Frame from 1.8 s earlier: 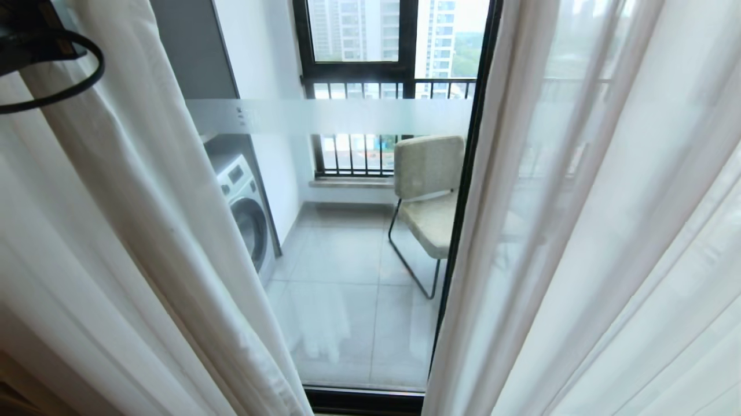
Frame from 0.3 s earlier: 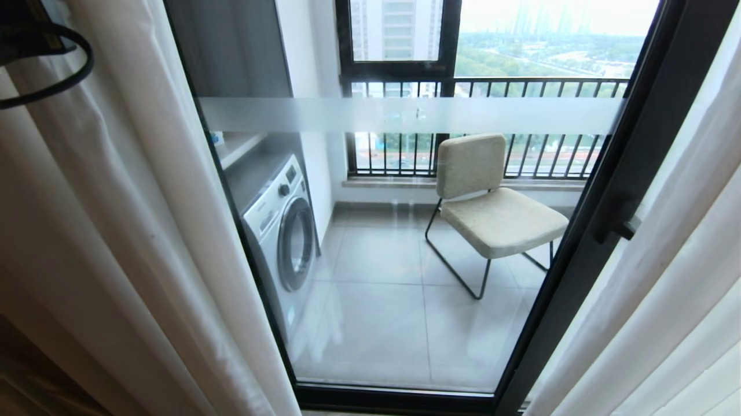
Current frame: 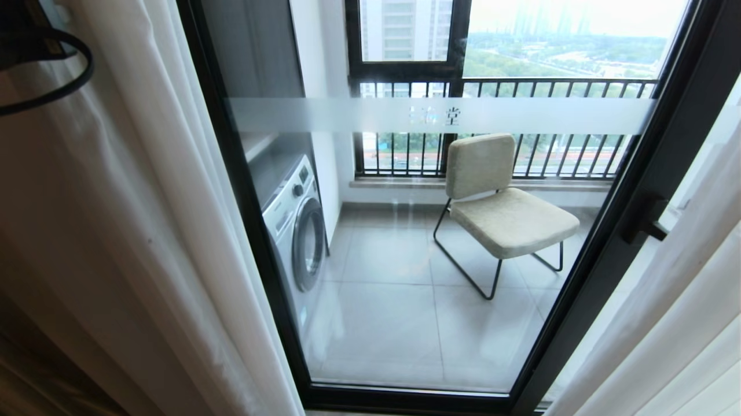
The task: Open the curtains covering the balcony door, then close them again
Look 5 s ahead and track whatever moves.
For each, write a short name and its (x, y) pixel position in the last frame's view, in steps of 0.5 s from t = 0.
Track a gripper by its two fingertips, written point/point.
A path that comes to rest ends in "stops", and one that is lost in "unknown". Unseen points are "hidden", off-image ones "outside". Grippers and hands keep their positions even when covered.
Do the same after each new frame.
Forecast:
white curtain: (118, 229) (125, 225) (127, 225) (127, 225) (127, 225) (119, 227) (99, 246) (76, 283) (65, 306) (67, 302) (71, 297)
white curtain: (685, 319) (699, 353) (704, 366) stops

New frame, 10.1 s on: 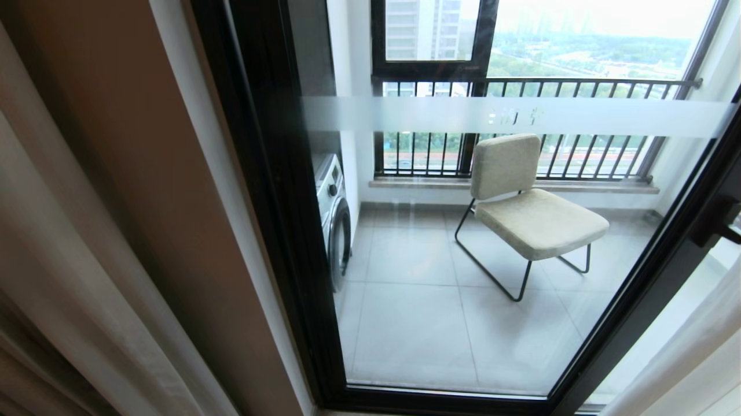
white curtain: (75, 283) (75, 283) (75, 283) (75, 283) (75, 283) (75, 283) (75, 283) (66, 307) (57, 332) (46, 354) (40, 364)
white curtain: (704, 366) (704, 366) (704, 366) (704, 366) (704, 366) (704, 366) (704, 366) (692, 335) (680, 303) (659, 256) (644, 239)

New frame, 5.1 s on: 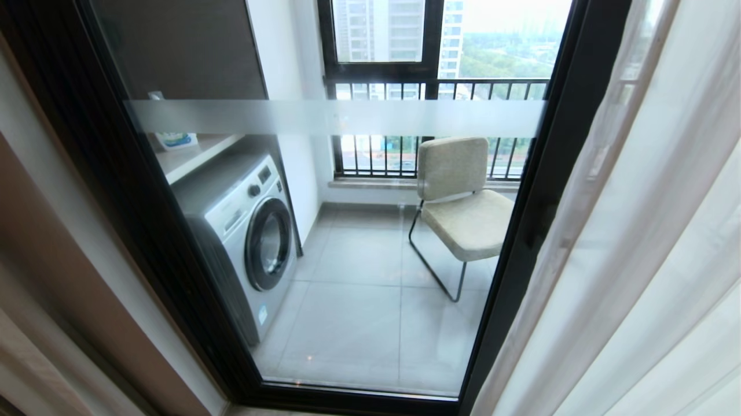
right gripper: outside outside outside outside outside outside outside (706, 101)/(740, 76) (674, 86)/(720, 62) (615, 59)/(684, 35) (583, 42)/(664, 18)

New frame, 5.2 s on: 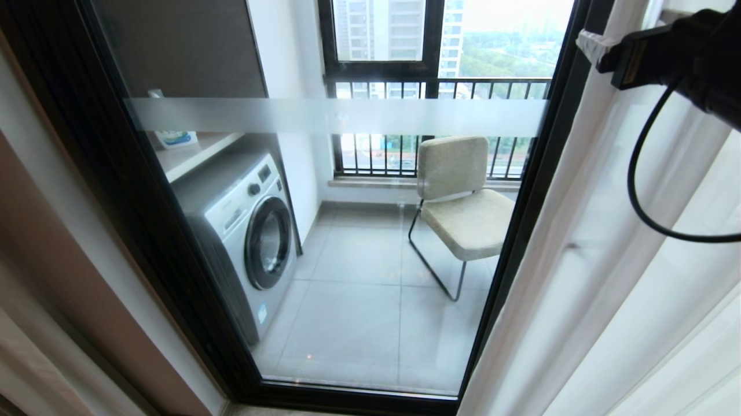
white curtain: (629, 231) (629, 231) (642, 242) (655, 254) (669, 266) (671, 268) (670, 266) (671, 269) (673, 273) stops

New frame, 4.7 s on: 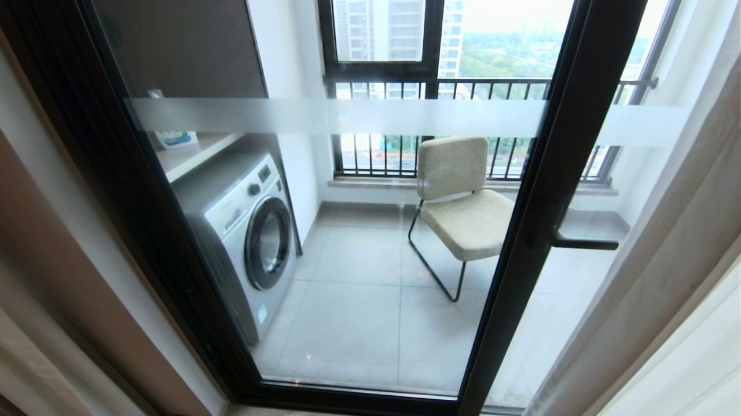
white curtain: (39, 365) (36, 369) (33, 373) (29, 378) (25, 384) (21, 389) (15, 397) (10, 404) (7, 408) hidden hidden

